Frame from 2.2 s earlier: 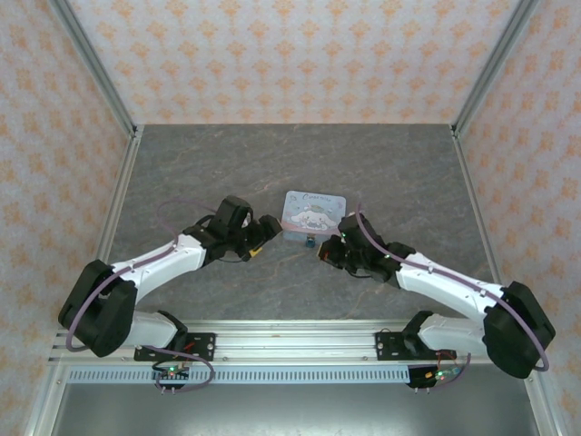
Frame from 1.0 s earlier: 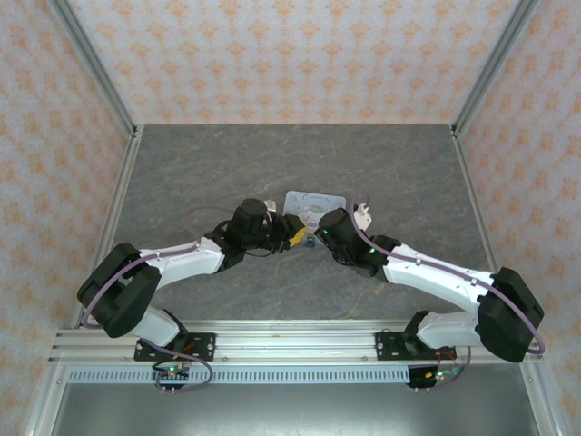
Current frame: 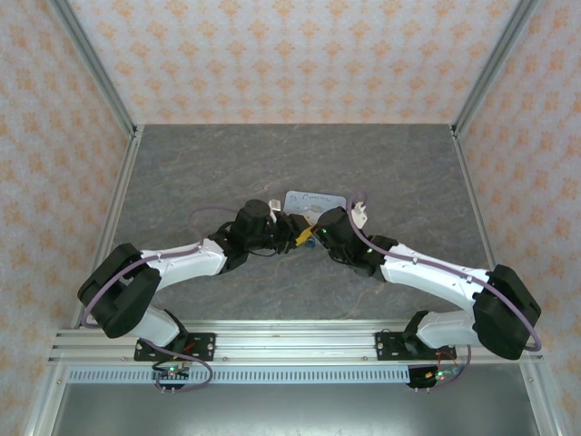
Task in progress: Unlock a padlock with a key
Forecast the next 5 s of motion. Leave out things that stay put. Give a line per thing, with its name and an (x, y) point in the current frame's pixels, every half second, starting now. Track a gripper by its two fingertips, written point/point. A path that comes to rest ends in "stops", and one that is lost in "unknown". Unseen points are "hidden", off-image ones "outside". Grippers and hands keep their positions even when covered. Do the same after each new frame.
robot's left gripper: (313, 234)/(315, 229) (315, 232)/(317, 230) (317, 231)/(317, 231) (313, 229)/(313, 229) (312, 213)/(312, 213) (311, 213)/(311, 213) (314, 215)/(314, 215) (311, 212)/(311, 212) (312, 212)/(312, 212) (308, 207)/(314, 204) (291, 209)/(298, 198)
robot's right gripper: (315, 226)/(315, 226) (316, 228)/(316, 228) (315, 228)/(315, 228) (334, 216)/(343, 225) (334, 207)/(342, 213) (316, 205)/(321, 206) (311, 207)/(314, 208) (312, 212)/(314, 213) (312, 211)/(313, 212) (316, 211)/(316, 211) (321, 209)/(321, 209)

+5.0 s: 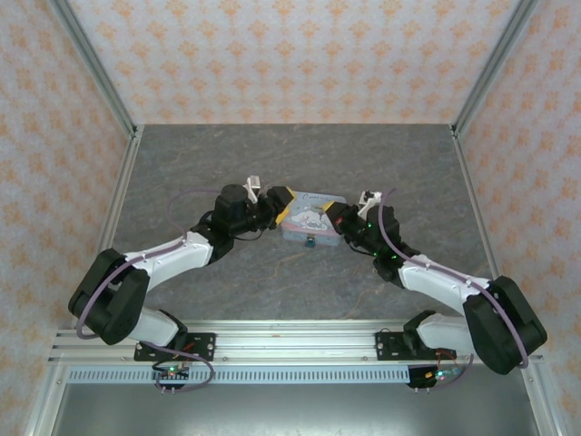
small silver keys on a ring: (320, 211) (312, 212) (313, 208) (311, 206) (311, 207) (311, 207) (310, 207) (311, 209) (310, 212) (307, 199) (307, 188)
robot's left gripper: (291, 210)/(298, 198) (302, 206)/(304, 196) (307, 202)/(309, 192) (312, 205)/(313, 198) (313, 204)/(313, 202) (314, 206)/(315, 202) (316, 207)/(317, 203) (317, 205)/(317, 205) (312, 205)/(312, 205) (310, 187)/(310, 187) (310, 175)/(310, 175)
robot's right gripper: (321, 208)/(321, 208) (311, 208)/(311, 208) (314, 204)/(314, 204) (310, 205)/(310, 205) (310, 204)/(310, 204) (308, 206)/(308, 206) (308, 206)/(308, 206) (310, 208)/(310, 208) (323, 198)/(337, 197) (316, 201)/(321, 207) (314, 189)/(316, 193)

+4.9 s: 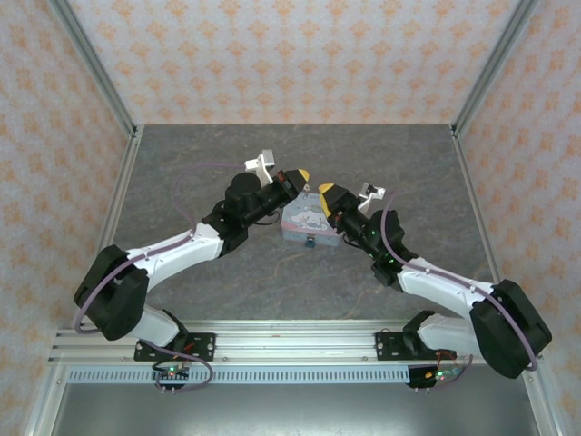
robot's right gripper: (316, 191)/(318, 196) (306, 184)/(307, 188) (305, 185)/(306, 187) (303, 186)/(304, 190) (322, 184)/(325, 188) (310, 181)/(312, 184) (307, 181)/(309, 184) (309, 183)/(310, 185) (305, 188)/(306, 190) stops

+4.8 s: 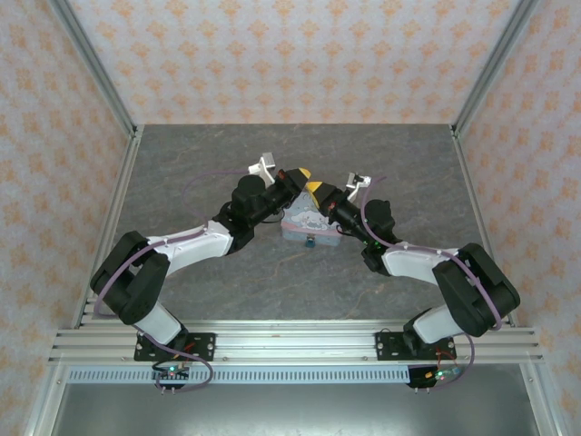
small silver keys on a ring: (307, 186) (305, 188) (314, 193) (317, 207) (310, 212) (310, 211) (310, 209) (309, 206) (306, 194) (305, 187) (303, 183)
robot's left gripper: (312, 175)/(312, 175) (310, 178)/(310, 178) (277, 181)/(287, 169) (265, 212)/(281, 200) (301, 202)/(305, 191) (310, 206)/(313, 198) (312, 205)/(313, 201) (313, 204)/(314, 204) (309, 184)/(309, 184) (306, 175)/(306, 175) (303, 169)/(303, 169)
robot's right gripper: (306, 189)/(306, 189) (304, 190)/(304, 190) (314, 197)/(314, 197) (318, 207)/(318, 207) (309, 213)/(309, 213) (310, 210)/(310, 210) (309, 209)/(309, 209) (306, 210)/(314, 207) (337, 192)/(345, 197) (319, 185)/(320, 195) (303, 186)/(303, 199)

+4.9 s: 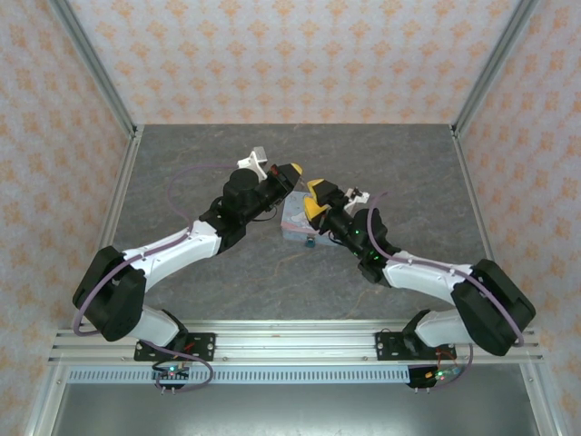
small silver keys on a ring: (303, 183) (304, 183) (303, 182) (310, 186) (312, 193) (311, 196) (310, 196) (311, 193) (313, 188) stops
robot's left gripper: (303, 170)/(303, 170) (305, 171)/(305, 171) (306, 172)/(306, 172) (296, 186)/(305, 175) (302, 190)/(309, 178) (311, 195)/(313, 190) (312, 193)/(312, 193) (308, 184)/(308, 184) (315, 175)/(315, 175) (319, 172)/(319, 172) (322, 176)/(322, 176)
robot's right gripper: (304, 187)/(303, 199) (301, 175)/(299, 188) (301, 180)/(301, 180) (309, 187)/(309, 187) (312, 196)/(312, 196) (311, 196)/(311, 196) (310, 198)/(310, 198) (335, 189)/(341, 200) (326, 190)/(331, 197) (316, 182)/(318, 186) (312, 185)/(314, 188)

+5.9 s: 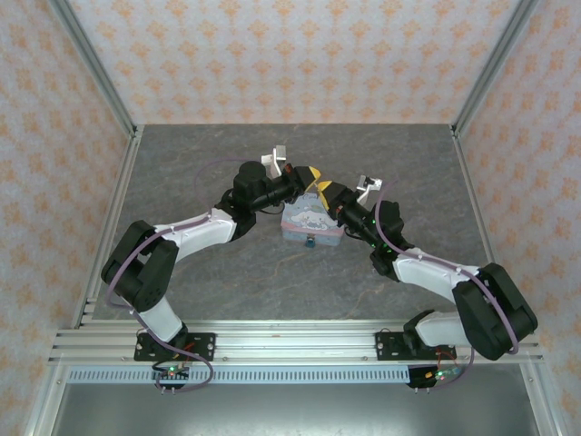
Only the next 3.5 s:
small silver keys on a ring: (317, 186) (316, 187) (315, 188) (318, 193) (319, 198) (315, 197) stops
robot's left gripper: (322, 176)/(322, 176) (322, 176)/(322, 176) (321, 175)/(321, 175) (307, 182)/(312, 175) (293, 188)/(302, 179) (314, 192)/(320, 187) (318, 186)/(318, 186) (319, 182)/(319, 182)

